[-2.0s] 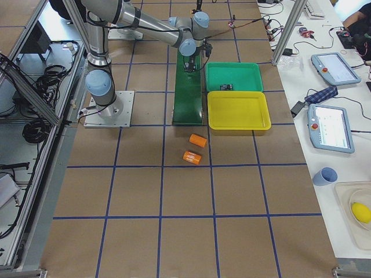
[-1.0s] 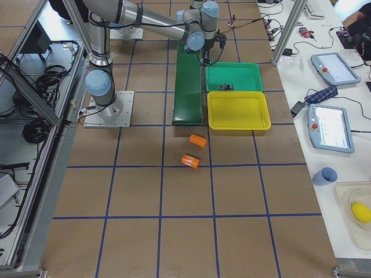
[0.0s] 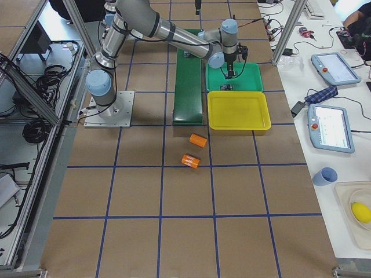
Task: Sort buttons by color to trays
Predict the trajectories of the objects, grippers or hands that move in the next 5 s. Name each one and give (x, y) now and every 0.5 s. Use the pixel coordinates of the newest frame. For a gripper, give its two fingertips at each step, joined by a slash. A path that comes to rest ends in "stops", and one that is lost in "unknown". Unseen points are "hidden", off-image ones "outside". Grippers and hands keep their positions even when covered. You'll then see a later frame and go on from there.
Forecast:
yellow push button: (190, 53) (190, 55) (190, 57) (190, 59) (190, 61) (190, 63) (190, 66) (190, 68) (190, 70) (202, 82) (215, 96)
robot's left gripper: (197, 6)/(197, 13) outside outside stops
robot's right gripper: (230, 73)/(231, 79) (228, 62)/(228, 73) (208, 53)/(208, 63) (194, 54)/(194, 64) (192, 55)/(192, 65) (192, 58)/(192, 68) (193, 60)/(192, 70) (192, 63)/(192, 73) (192, 69)/(191, 74) (202, 69)/(202, 73) (223, 89)/(223, 93)

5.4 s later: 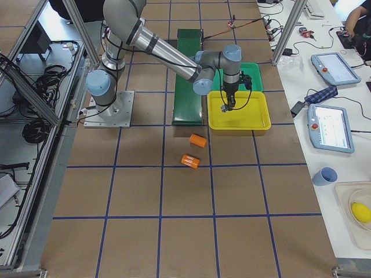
yellow push button: (227, 108) (227, 113) (227, 118) stops
yellow push button: hidden hidden hidden hidden (188, 71) (188, 73) (188, 75) (188, 77) (195, 77) (202, 78) (210, 87)
robot's right gripper: (230, 108)/(231, 112) (230, 111)/(232, 117) (226, 100)/(229, 110) (208, 75)/(210, 87) (197, 64)/(198, 76) (192, 64)/(193, 76) (189, 67)/(190, 79) (192, 72)/(193, 83) (192, 79)/(192, 83) (203, 77)/(203, 81) (228, 88)/(228, 92)

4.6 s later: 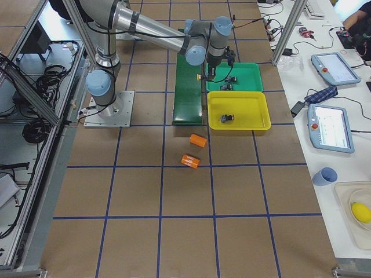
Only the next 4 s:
yellow push button: (203, 78) (212, 89) (221, 100) (227, 110) stops
robot's right gripper: (208, 77)/(208, 81) (230, 91)/(230, 95) (232, 98)/(233, 103) (232, 91)/(233, 102) (214, 64)/(215, 75) (187, 42)/(188, 53) (183, 41)/(182, 52) (187, 42)/(187, 53) (187, 41)/(187, 53)

